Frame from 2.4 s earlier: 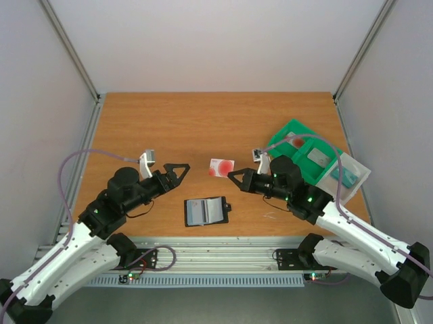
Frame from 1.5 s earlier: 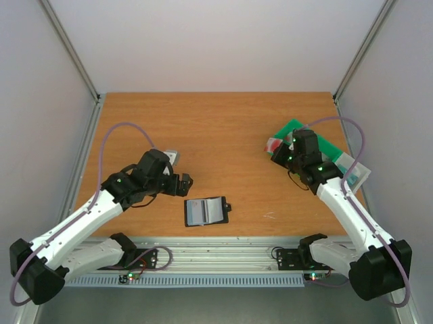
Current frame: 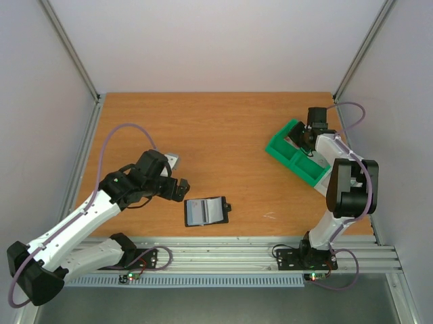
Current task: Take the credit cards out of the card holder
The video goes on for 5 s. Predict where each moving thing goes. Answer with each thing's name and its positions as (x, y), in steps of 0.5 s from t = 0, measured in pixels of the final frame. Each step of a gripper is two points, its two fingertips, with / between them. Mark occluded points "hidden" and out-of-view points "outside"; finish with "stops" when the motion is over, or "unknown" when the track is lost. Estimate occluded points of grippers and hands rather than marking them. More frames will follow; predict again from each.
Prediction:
robot's left gripper: (165, 181)/(188, 190) (163, 178)/(187, 187) (163, 178)/(186, 187) (163, 178)/(186, 188) (164, 180)/(187, 189) (172, 190)/(194, 195) (181, 204)/(200, 202) (185, 204)/(200, 196) stops
robot's right gripper: (292, 136)/(292, 136) (293, 134)/(293, 134) (291, 135)/(291, 135) (291, 136)/(293, 137) (294, 133)/(298, 135) (293, 129)/(298, 132) (263, 147)/(268, 150) (231, 176)/(236, 176) (215, 196)/(218, 195) (208, 205)/(210, 204) (205, 208)/(208, 207)

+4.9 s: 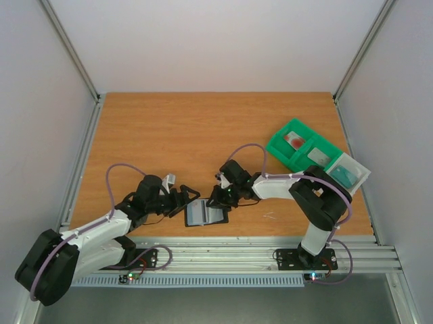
robot's left gripper: (187, 205)/(199, 196) (187, 206)/(200, 197) (189, 208)/(202, 199) (194, 205)/(206, 198) (195, 206)/(204, 201) (199, 205)/(201, 204) (199, 205)/(201, 204) (202, 202)/(206, 200) (211, 202)/(215, 199) (206, 202)/(212, 199) (204, 206)/(210, 203)
robot's right gripper: (206, 207)/(209, 207) (206, 208)/(207, 208) (206, 208)/(206, 208) (206, 208)/(206, 208) (206, 208)/(206, 208) (206, 208)/(206, 208) (209, 208)/(211, 207) (218, 208)/(219, 207) (226, 201)/(227, 200) (224, 203)/(226, 203) (219, 208)/(220, 207)

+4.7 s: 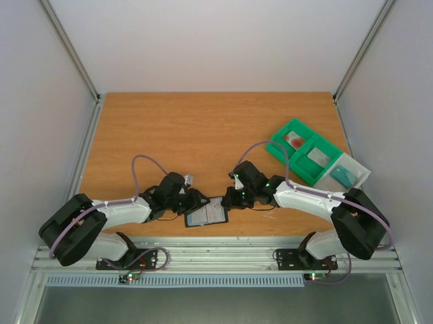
pale patterned card: (215, 211) (215, 211) (215, 211) (215, 211) (215, 211) (215, 211) (214, 211) (209, 210) (202, 209) (202, 210) (210, 216)
robot's left gripper: (203, 205)/(209, 202) (204, 206)/(210, 202) (204, 206)/(210, 202) (206, 206)/(211, 203) (205, 206)/(209, 204) (203, 209)/(209, 206) (209, 210)/(209, 210) (206, 207)/(206, 207) (197, 208)/(197, 208) (196, 208)/(196, 208) (206, 216)/(206, 216)
robot's right gripper: (221, 205)/(223, 205) (218, 209)/(220, 208) (220, 210)/(221, 210) (219, 210)/(220, 210) (219, 210)/(219, 210) (219, 210)/(219, 210) (219, 210)/(220, 210) (219, 210)/(219, 210) (221, 210)/(222, 210) (220, 194)/(223, 191) (220, 204)/(222, 198)

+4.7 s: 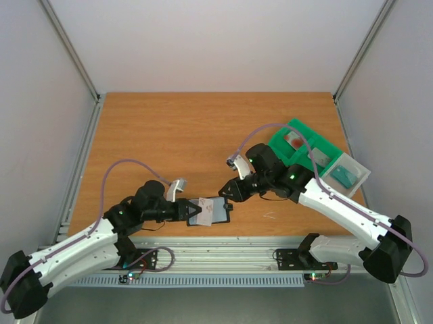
pale patterned card: (205, 211) (214, 221) (214, 223) (213, 223) (212, 223) (212, 223) (213, 216) (215, 199) (248, 173) (289, 160) (313, 157)
robot's left gripper: (200, 211)/(200, 211) (209, 219)/(209, 219) (208, 222)/(208, 222) (207, 221)/(207, 221) (207, 221)/(207, 221) (207, 221)/(207, 221) (201, 212)/(208, 216) (182, 193)/(199, 199) (175, 186)/(196, 194) (177, 188)/(198, 196) (178, 188)/(199, 196)
robot's right gripper: (220, 196)/(222, 191) (218, 208)/(220, 201) (217, 214)/(219, 205) (217, 211)/(217, 209) (217, 213)/(217, 209) (217, 213)/(217, 212) (217, 212)/(217, 212) (221, 191)/(221, 191) (254, 165)/(254, 165) (295, 154)/(295, 154) (321, 151)/(321, 151)

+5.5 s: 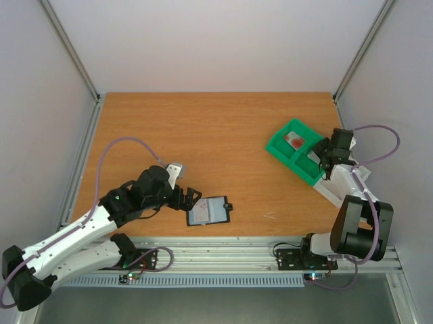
robot's left gripper: (179, 188)/(200, 196) (181, 189)/(202, 197) (180, 188)/(201, 196) (180, 187)/(200, 195) (179, 188)/(200, 196) (177, 188)/(198, 196) (176, 192)/(199, 196) (180, 200)/(195, 198) (190, 204)/(195, 203) (193, 205)/(195, 204) (193, 209)/(194, 209)
robot's right gripper: (321, 147)/(321, 147) (324, 146)/(324, 146) (321, 147)/(321, 147) (320, 147)/(322, 148) (324, 148)/(327, 150) (326, 149)/(329, 151) (316, 144)/(320, 147) (279, 152)/(284, 154) (241, 183)/(246, 183) (221, 199)/(224, 198) (211, 205)/(215, 204)

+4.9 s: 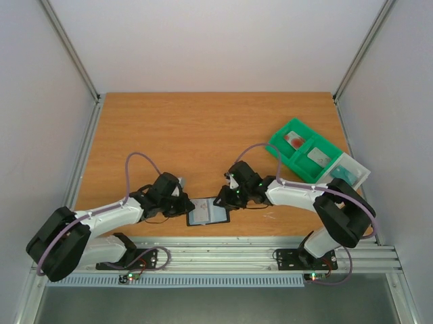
robot's right gripper: (213, 206)/(217, 205) (207, 208)/(210, 207) (205, 210)/(208, 209) (205, 209)/(205, 209) (207, 206)/(207, 206) (207, 208)/(209, 208) (210, 207)/(210, 207) stops

